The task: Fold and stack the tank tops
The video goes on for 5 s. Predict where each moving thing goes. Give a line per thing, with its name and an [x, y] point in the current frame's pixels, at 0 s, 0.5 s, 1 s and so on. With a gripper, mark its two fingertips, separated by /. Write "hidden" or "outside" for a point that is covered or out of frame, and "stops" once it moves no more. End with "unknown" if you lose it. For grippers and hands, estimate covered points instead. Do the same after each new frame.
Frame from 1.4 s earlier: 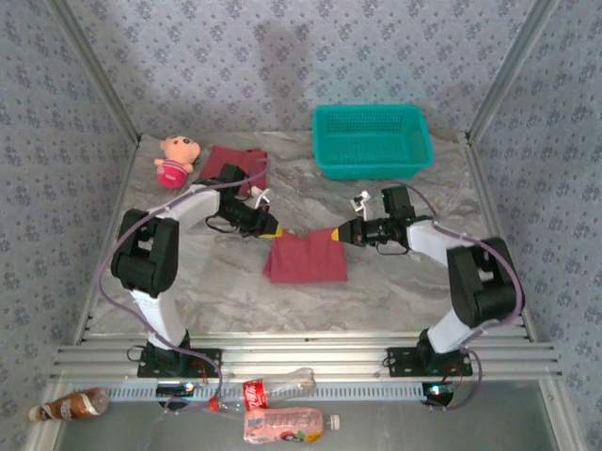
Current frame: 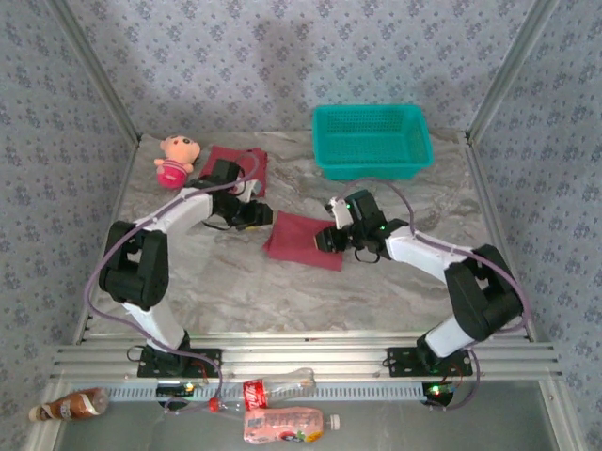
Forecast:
red folded tank top: [305, 241] [308, 244] [311, 242] [314, 236] [307, 218] [288, 184] [270, 171] [252, 171] [241, 172] stops
robot's left gripper: [261, 225]/[272, 222] [270, 240]/[282, 235] [289, 242]/[299, 238] [299, 230]/[299, 230] [285, 212]/[286, 212] [270, 165]/[271, 166] [252, 142]/[253, 142] [227, 147]/[227, 147] [207, 171]/[217, 170] [197, 151]/[215, 151] [212, 184]/[235, 184]
robot's right gripper: [317, 241]/[325, 238] [328, 259]/[334, 257] [328, 259]/[334, 257] [329, 257]/[335, 256] [341, 242]/[355, 243] [339, 240]/[354, 243] [338, 237]/[353, 240] [336, 239]/[350, 242] [335, 238]/[350, 241] [347, 229]/[361, 232] [368, 218]/[390, 222]

